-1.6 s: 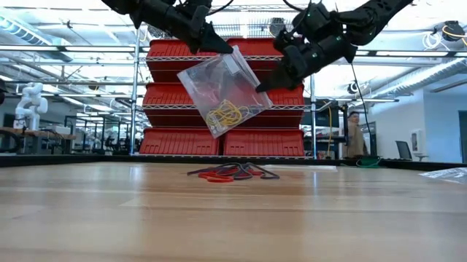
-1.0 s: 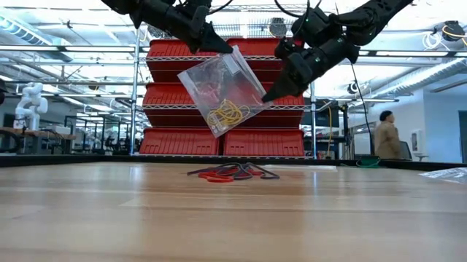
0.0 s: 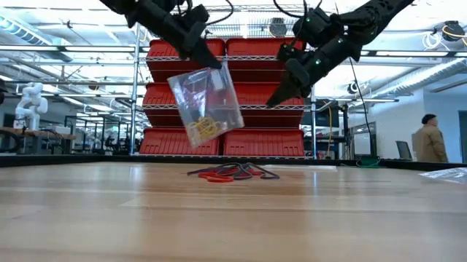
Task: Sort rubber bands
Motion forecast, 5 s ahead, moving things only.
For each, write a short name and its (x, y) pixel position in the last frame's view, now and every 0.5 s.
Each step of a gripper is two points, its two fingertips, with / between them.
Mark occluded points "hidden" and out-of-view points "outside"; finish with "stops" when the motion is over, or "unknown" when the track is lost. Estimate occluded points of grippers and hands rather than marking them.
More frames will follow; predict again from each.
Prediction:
clear bag with yellow rubber bands: (207, 104) (192, 126) (178, 147) (166, 164) stops
empty clear zip bag: (301, 167) (301, 167) (301, 167) (301, 167) (301, 167) (284, 137) (271, 106) (268, 99) stops
robot's left gripper: (220, 66)/(220, 66) (178, 118)/(178, 118) (163, 128)/(168, 131) (192, 116)/(195, 115) (198, 112)/(201, 110) (214, 94)/(214, 90) (233, 62)/(232, 56) (244, 58)/(243, 49) (245, 56)/(244, 53) (245, 54)/(245, 54) (247, 53)/(246, 49)
robot's right gripper: (266, 103)/(268, 105) (270, 93)/(272, 95) (281, 106)/(284, 109) (292, 152)/(294, 147) (294, 171)/(295, 169) (283, 117)/(283, 117) (282, 67)/(282, 67) (279, 63)/(279, 63) stops

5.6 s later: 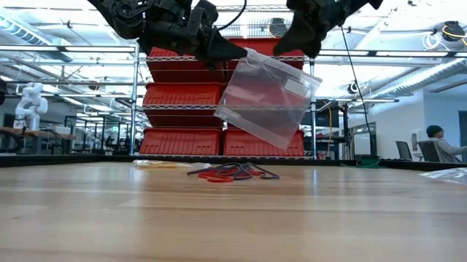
empty clear zip bag: (267, 98) (266, 101) (266, 103) (261, 106) (257, 106) (255, 103) (253, 101) (252, 102) (249, 103) (245, 104) (246, 106)
robot's right gripper: (273, 51)/(273, 53) (248, 52)/(250, 57) (249, 57)/(250, 59) (257, 66)/(257, 67) (278, 82)/(278, 82) (294, 90)/(294, 91) (302, 93)/(302, 94) (298, 75)/(298, 79) (268, 67)/(268, 67) (261, 67)/(261, 67) (267, 63)/(267, 63)

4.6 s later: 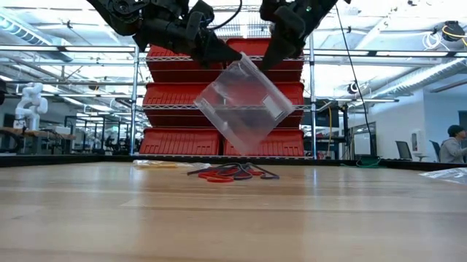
empty clear zip bag: (244, 104) (246, 106) (248, 106) (247, 107) (246, 107) (246, 106) (244, 104) (236, 103) (228, 103) (224, 100) (228, 90)
robot's left gripper: (240, 56)/(240, 56) (240, 59)/(240, 59) (240, 59)/(240, 59) (240, 59)/(240, 59) (240, 59)/(240, 59) (239, 59)/(239, 59) (239, 60)/(239, 60) (242, 57)/(242, 57) (244, 60)/(244, 60) (246, 55)/(246, 55) (248, 50)/(248, 50)
robot's right gripper: (260, 70)/(260, 70) (267, 65)/(267, 65) (264, 73)/(264, 73) (263, 73)/(263, 73) (266, 75)/(266, 75) (261, 80)/(261, 80) (247, 84)/(247, 84) (241, 85)/(241, 85) (231, 98)/(234, 104) (226, 83)/(226, 83) (225, 83)/(225, 82)

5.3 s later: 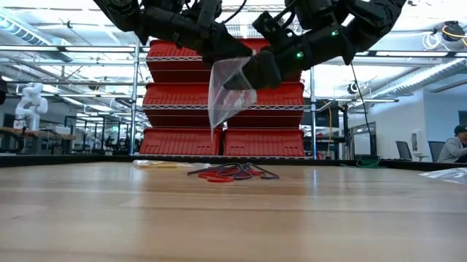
empty clear zip bag: (230, 92) (230, 87) (228, 90) (233, 93) (238, 96) (243, 98) (249, 93) (254, 88) (259, 85) (261, 91) (265, 94)
robot's right gripper: (225, 85)/(229, 83) (233, 73)/(239, 81) (234, 86)/(236, 88) (259, 66)/(259, 66) (262, 63)/(264, 68) (270, 62)/(274, 71) (258, 82)/(262, 87) (270, 72)/(270, 72) (277, 59)/(277, 59) (277, 64)/(277, 64) (282, 66)/(282, 66)

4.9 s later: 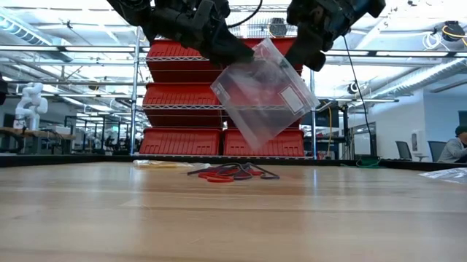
empty clear zip bag: (264, 93) (266, 95) (270, 98) (269, 98) (267, 100) (260, 98) (255, 97) (246, 98) (238, 102) (243, 105) (248, 105)
robot's left gripper: (252, 59)/(252, 53) (259, 62)/(258, 56) (260, 58)/(260, 58) (260, 60)/(260, 60) (260, 61)/(260, 61) (260, 61)/(260, 61) (257, 67)/(257, 67) (260, 63)/(260, 63) (257, 68)/(257, 68) stops
robot's right gripper: (280, 65)/(280, 65) (282, 66)/(282, 66) (284, 69)/(284, 69) (290, 64)/(290, 67) (289, 61)/(289, 61) (270, 75)/(270, 75) (263, 65)/(263, 65) (261, 80)/(261, 80) (252, 71)/(252, 71) (253, 87)/(255, 89) (282, 64)/(286, 71)

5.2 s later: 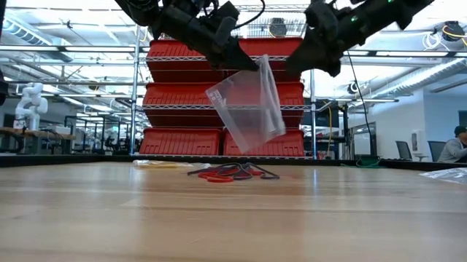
empty clear zip bag: (248, 105) (250, 105) (257, 106) (256, 102) (265, 93) (278, 94) (275, 111) (269, 111) (261, 113) stops
robot's left gripper: (257, 68)/(257, 68) (257, 68)/(257, 68) (257, 68)/(257, 68) (258, 66)/(258, 66) (257, 67)/(257, 67) (260, 61)/(261, 55) (255, 72)/(256, 65) (256, 79)/(256, 76) (257, 77)/(257, 77) stops
robot's right gripper: (283, 67)/(286, 72) (271, 87)/(273, 90) (273, 75)/(275, 78) (271, 80)/(272, 81) (281, 60)/(281, 60) (293, 69)/(293, 69) (278, 82)/(278, 82) (275, 78)/(275, 78) (288, 69)/(287, 72) (307, 73)/(307, 74) (273, 81)/(273, 81)

